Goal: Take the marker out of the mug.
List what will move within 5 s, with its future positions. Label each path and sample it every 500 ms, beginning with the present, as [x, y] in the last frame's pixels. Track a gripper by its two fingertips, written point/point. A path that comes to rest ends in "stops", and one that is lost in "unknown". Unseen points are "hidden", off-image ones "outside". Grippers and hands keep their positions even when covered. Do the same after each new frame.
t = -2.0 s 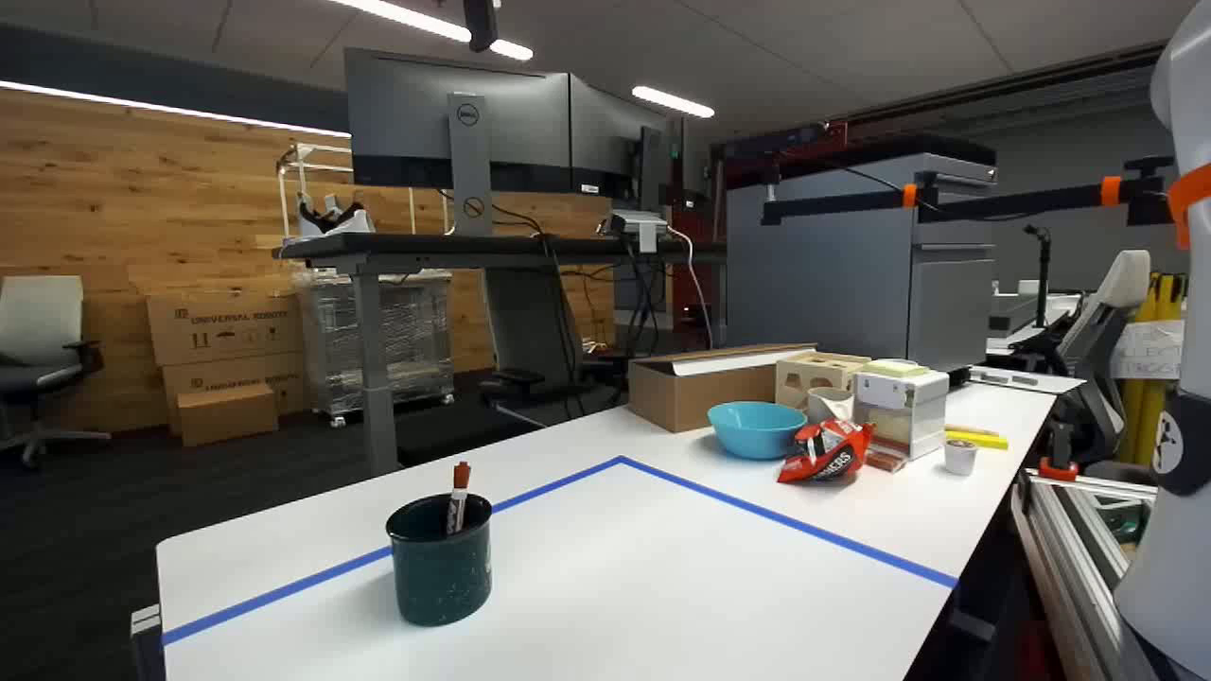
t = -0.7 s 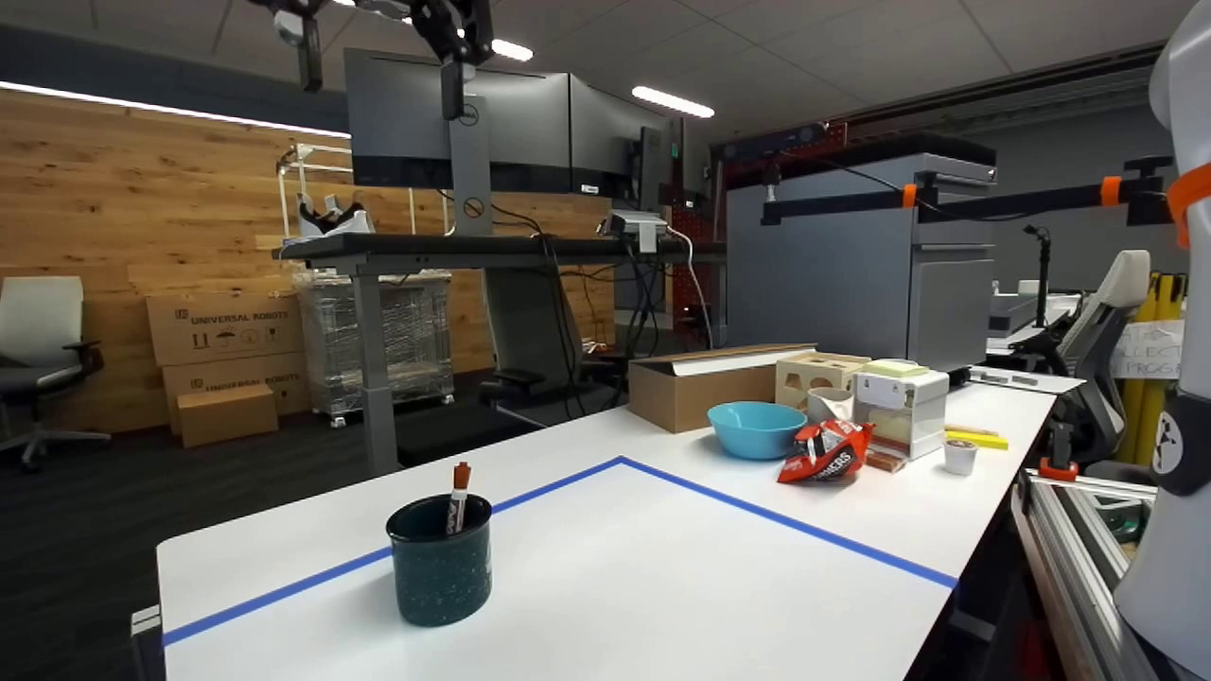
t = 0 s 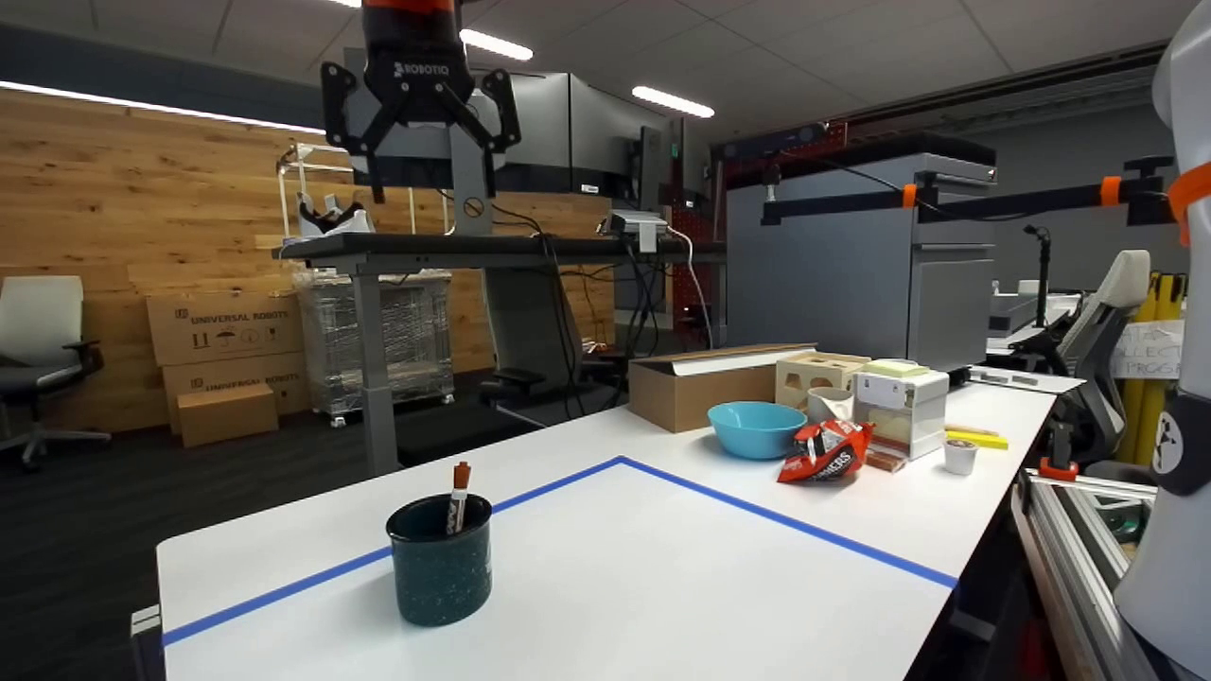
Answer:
gripper: [486, 195]/[386, 199] [518, 256]/[431, 271] [531, 301]/[446, 322] [532, 305]/[447, 325] [519, 356]/[433, 362] [502, 382]/[426, 370] [511, 410]/[439, 399] [504, 444]/[433, 434] [490, 465]/[420, 456] [492, 473]/[425, 464] [492, 485]/[425, 478]

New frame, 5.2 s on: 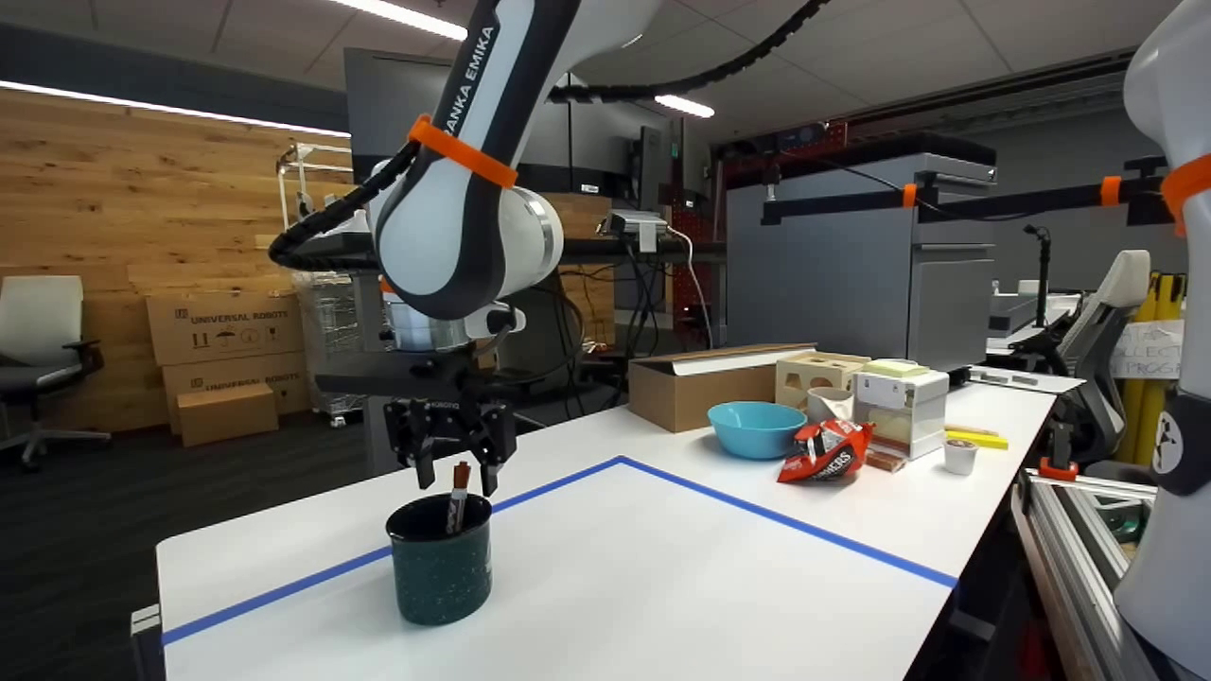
marker with red-brown cap: [454, 524] [444, 515] [434, 505] [444, 467] [468, 411] [517, 395] [555, 395] [585, 409] [609, 435] [614, 466] [612, 494]
gripper: [486, 488]/[426, 482] [463, 494]/[443, 492] [452, 485]/[437, 483] [442, 429]/[428, 427] [476, 390]/[463, 388] [527, 378]/[515, 377] [563, 383]/[552, 382] [588, 393]/[577, 393] [612, 418]/[601, 419] [623, 445]/[609, 446] [634, 449]/[588, 456]

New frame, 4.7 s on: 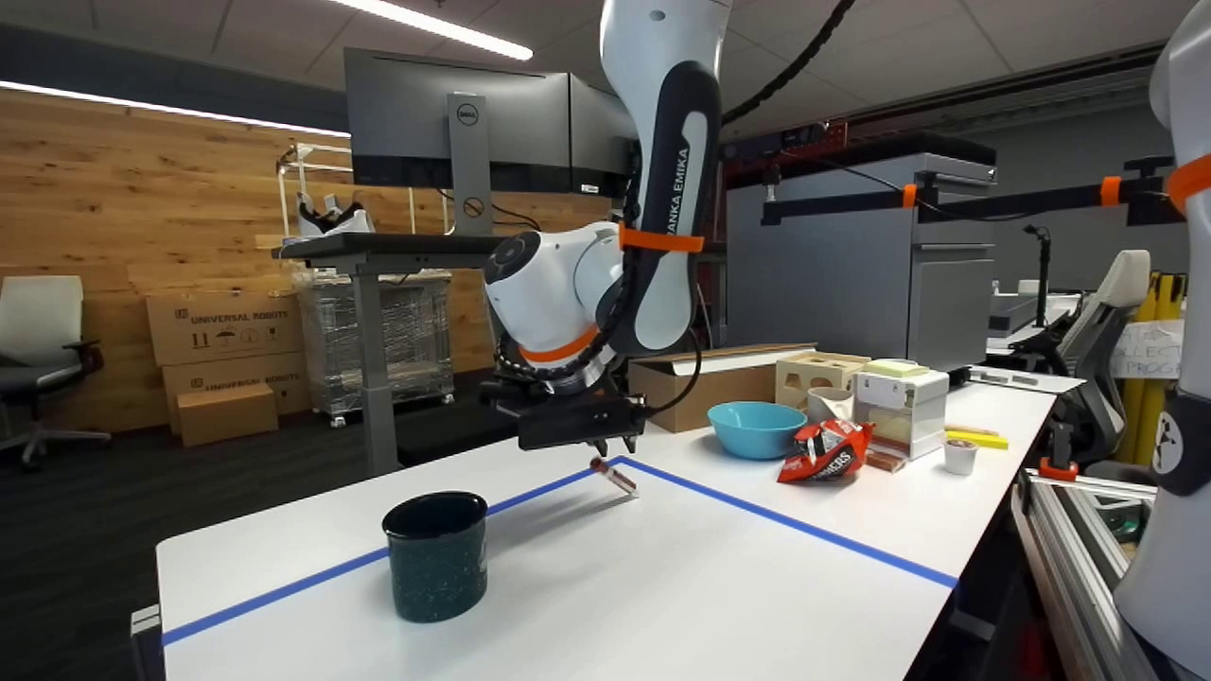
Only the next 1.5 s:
marker with red-brown cap: [613, 477] [612, 503] [609, 517] [605, 515]
gripper: [628, 447]/[603, 451] [633, 450]/[577, 458] [595, 422]/[535, 425] [594, 370]/[536, 371]

